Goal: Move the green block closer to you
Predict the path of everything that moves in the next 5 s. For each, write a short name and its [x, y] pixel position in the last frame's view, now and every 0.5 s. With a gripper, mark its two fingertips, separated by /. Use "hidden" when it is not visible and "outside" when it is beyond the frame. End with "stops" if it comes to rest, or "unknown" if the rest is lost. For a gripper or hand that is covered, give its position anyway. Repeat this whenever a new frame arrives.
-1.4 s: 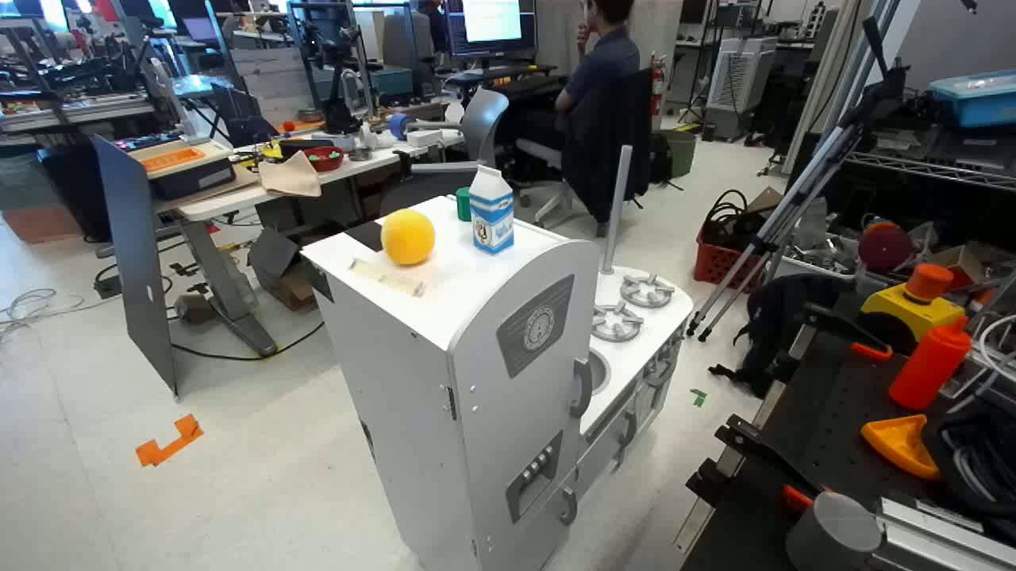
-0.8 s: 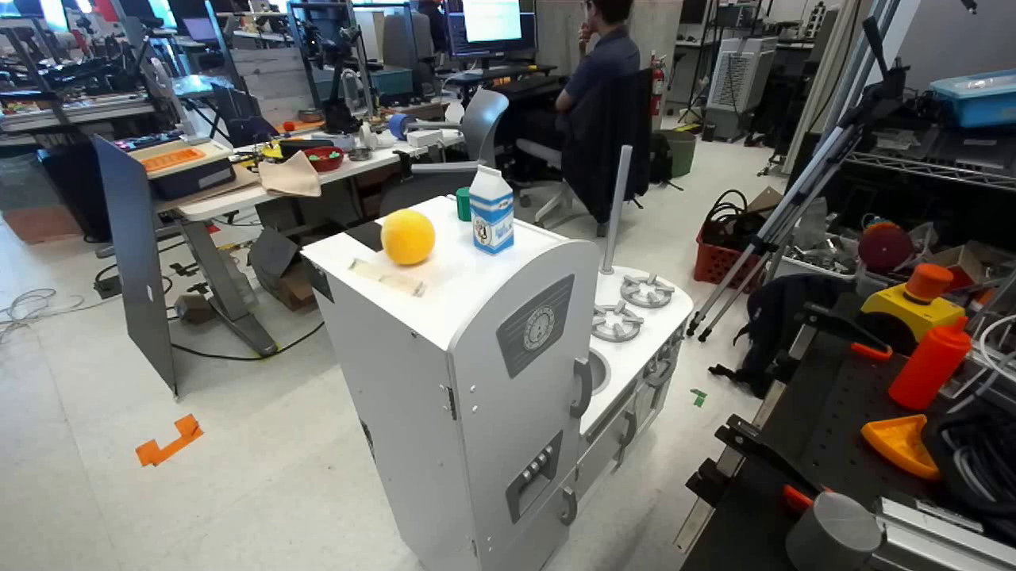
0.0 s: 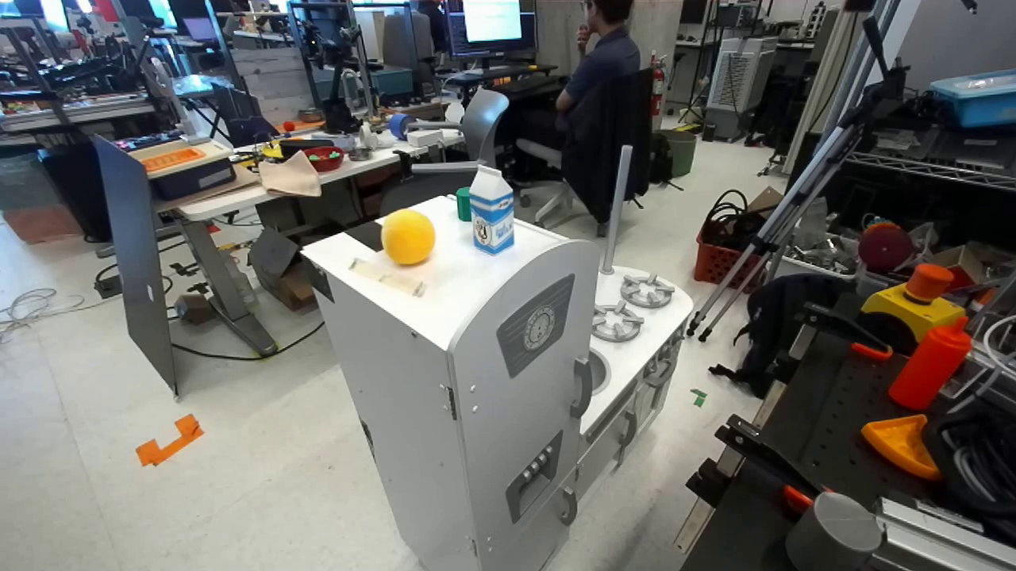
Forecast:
green cylindrical block: [468, 205] [468, 205] [468, 205] [468, 205] [468, 205] [468, 205] [470, 205] [471, 190] [470, 148] [470, 115] [472, 149]
gripper: [863, 9]/outside [694, 59]/[632, 40] [606, 104]/[544, 90] [554, 157]/[495, 146] [523, 183]/[465, 174] [502, 199]/[445, 192] [492, 210]/[453, 207] [486, 203]/[460, 201] [482, 165]/[455, 163] [488, 116]/[458, 113] [485, 150]/[452, 151]

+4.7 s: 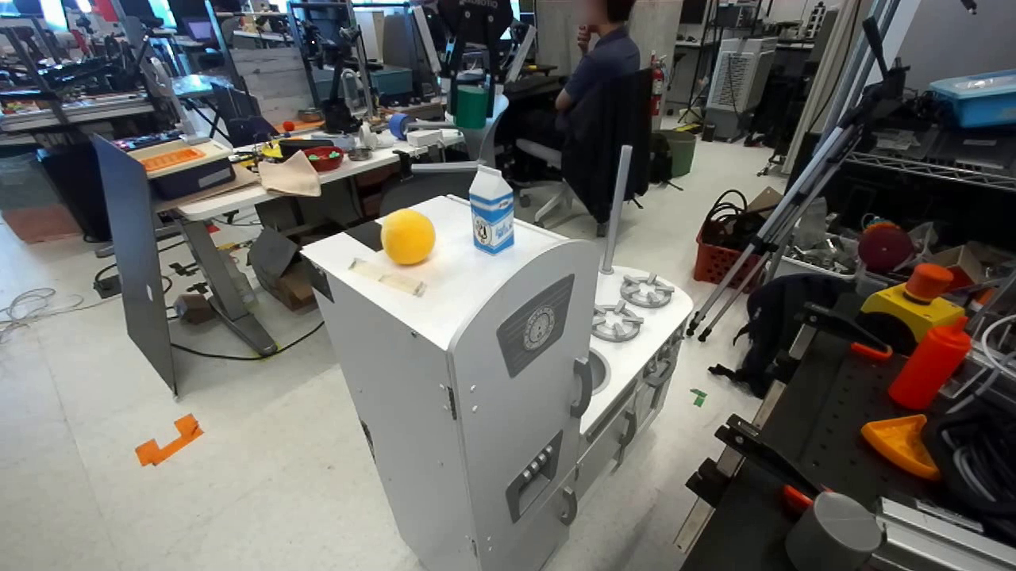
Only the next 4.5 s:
green cylindrical block: [470, 108] [476, 169] [518, 232] [514, 230] [503, 228] [498, 235] [494, 235] [496, 251] stops
gripper: [487, 117]/[456, 115] [494, 177]/[460, 181] [534, 235]/[500, 243] [530, 233]/[498, 242] [516, 231]/[485, 239] [513, 237]/[484, 246] [508, 235]/[479, 243] [520, 235]/[470, 249] [525, 220]/[460, 238] [540, 147]/[470, 156]

